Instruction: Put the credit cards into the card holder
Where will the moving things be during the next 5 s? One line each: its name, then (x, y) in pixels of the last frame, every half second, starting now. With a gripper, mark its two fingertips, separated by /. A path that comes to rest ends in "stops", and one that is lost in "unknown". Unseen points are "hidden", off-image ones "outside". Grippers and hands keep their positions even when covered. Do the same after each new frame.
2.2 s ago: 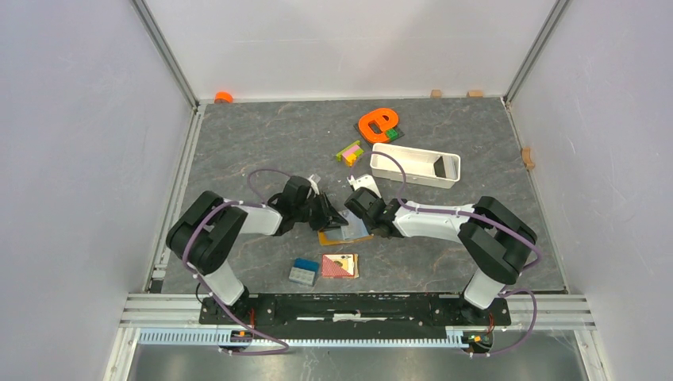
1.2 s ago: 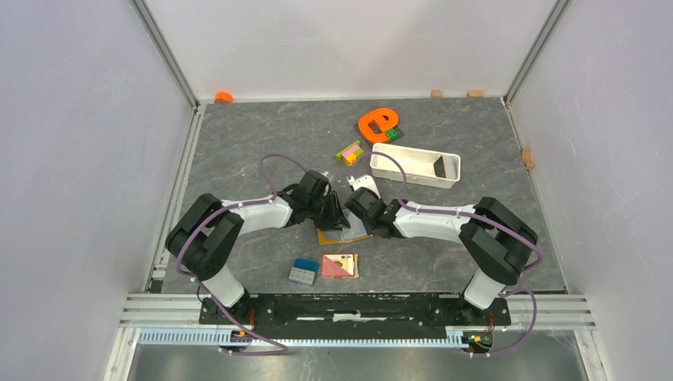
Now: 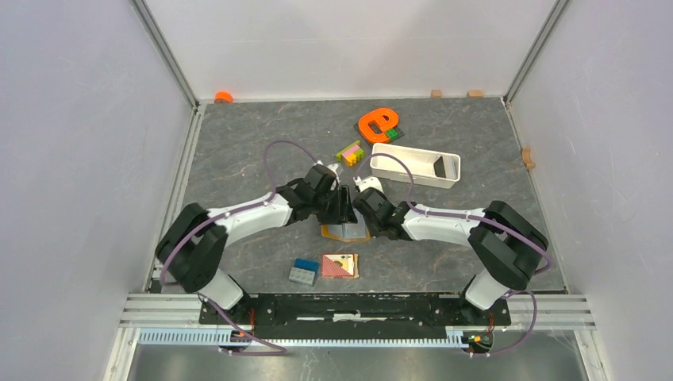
silver credit card: (355, 224) (355, 224) (356, 224) (356, 224) (356, 224) (355, 224) (354, 224) (354, 224) (354, 224) (350, 221) (339, 221)
robot's left gripper: (343, 222)/(357, 221) (316, 215)/(342, 213) (322, 229)/(328, 228) (328, 229)/(328, 229) (328, 229)/(328, 229) (328, 230)/(328, 230) (329, 232)/(329, 232) (329, 232)/(329, 232) (329, 232)/(329, 232) (332, 233)/(332, 233) (325, 232)/(333, 231)
robot's right gripper: (376, 225)/(376, 225) (376, 226)/(376, 226) (369, 228)/(379, 224) (361, 225)/(366, 223) (361, 228)/(364, 228) (360, 231)/(362, 230) (356, 230)/(359, 229) (358, 229)/(362, 230) (353, 230)/(356, 231) (344, 229)/(348, 229) (338, 226)/(342, 226)

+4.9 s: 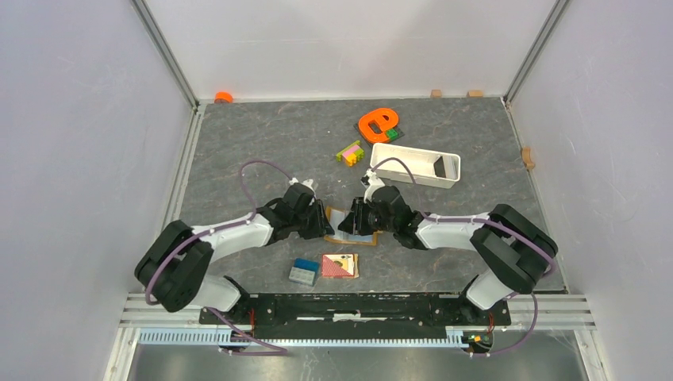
robot's left gripper: (327, 233)/(333, 232) (297, 231)/(313, 226) (284, 202)/(308, 197) (267, 183)/(295, 179) stops
robot's right gripper: (339, 226)/(344, 226) (327, 226)/(337, 224) (348, 191)/(368, 184) (429, 165)/(450, 162) (440, 162)/(456, 160) (439, 167)/(454, 165) (436, 170)/(451, 168) (436, 169)/(450, 168) (438, 167)/(450, 165) (443, 166)/(450, 165) (451, 164)/(451, 164)

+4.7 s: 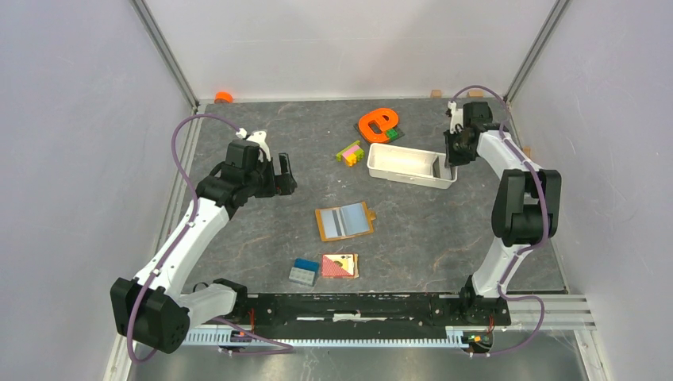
silver credit card: (446, 166) (458, 162) (415, 164) (351, 212) (349, 219) (348, 221) (347, 221) (344, 220) (342, 220) stops
robot's left gripper: (267, 187)/(295, 184) (276, 194)/(301, 190) (305, 219)/(324, 213) (309, 230)/(326, 224) (317, 226)/(326, 222) (320, 225)/(324, 223) stops
robot's right gripper: (446, 165)/(448, 165) (460, 155)/(460, 155) (417, 157)/(417, 157) (354, 208)/(354, 208) (350, 214)/(350, 214) (351, 218)/(351, 218) (350, 217)/(350, 217) (346, 216)/(346, 216) (345, 215)/(345, 215) (344, 218)/(344, 218) (340, 219)/(345, 219)

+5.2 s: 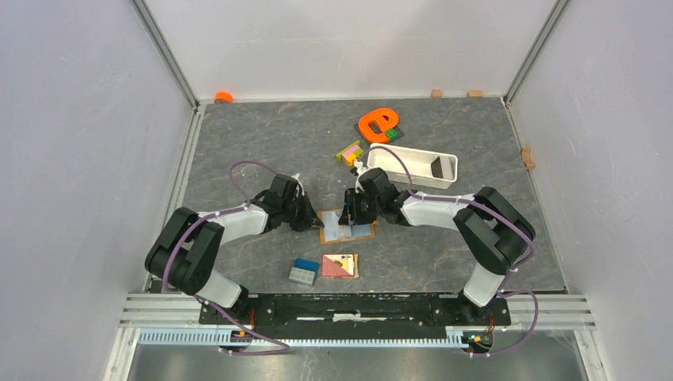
black credit card: (442, 167) (442, 167) (442, 167) (442, 167) hidden (442, 167) (442, 167) (442, 167) (442, 167) (442, 167) (453, 161)
robot's left gripper: (322, 225)/(322, 225) (322, 225)/(322, 225) (322, 225)/(322, 225) (307, 224)/(321, 219) (282, 181)/(309, 177) (267, 182)/(296, 181) stops
robot's right gripper: (341, 221)/(349, 220) (342, 224)/(350, 222) (334, 229)/(341, 227) (339, 219)/(352, 213) (406, 176)/(427, 172) (444, 160)/(459, 158) (441, 164)/(454, 162) (433, 168)/(447, 167) (432, 165)/(445, 164) (438, 163)/(444, 162) (452, 156)/(452, 156)

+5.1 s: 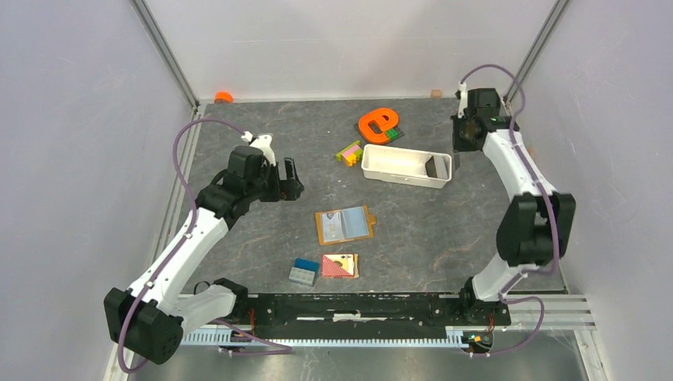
black credit card: (456, 159) (393, 174) (356, 187) (347, 195) (341, 206) (334, 221) (334, 226) (337, 224) (340, 223) stops
robot's left gripper: (275, 188)/(303, 187) (322, 189)/(338, 195) (337, 196)/(349, 202) (346, 198)/(346, 198) (341, 210)/(341, 210) (333, 229)/(333, 229) (336, 229)/(336, 229) (337, 227)/(337, 227) (340, 226)/(340, 226) stops
robot's right gripper: (458, 148)/(458, 148) (404, 154)/(404, 154) (354, 176)/(354, 176) (348, 187)/(348, 187) (356, 203)/(369, 197) (361, 225)/(379, 218) (372, 220)/(382, 216) (380, 216)/(380, 216) stops

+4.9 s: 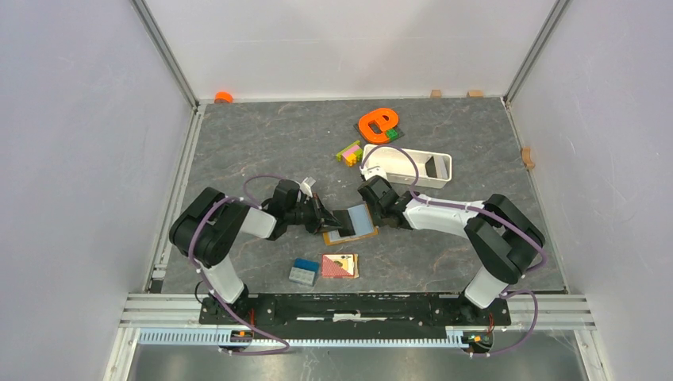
black credit card: (343, 223) (343, 224) (343, 225) (344, 224) (348, 223) (349, 222) (350, 222) (353, 222) (357, 220) stops
robot's left gripper: (343, 226)/(343, 226) (343, 227)/(343, 227) (342, 229)/(342, 229) (345, 228)/(345, 228) (347, 226)/(347, 226) (343, 223)/(347, 221) (335, 224)/(342, 221) (347, 224)/(353, 221) (352, 222)/(359, 220) (334, 216)/(350, 213) (322, 231)/(336, 227)
robot's right gripper: (380, 216)/(380, 216) (380, 216)/(380, 216) (380, 216)/(380, 216) (380, 216)/(380, 216) (380, 216)/(380, 216) (380, 216)/(380, 216) (380, 216)/(380, 216) (380, 216)/(380, 216) (381, 216)/(381, 216) (379, 215)/(390, 211) (365, 223)/(372, 220)

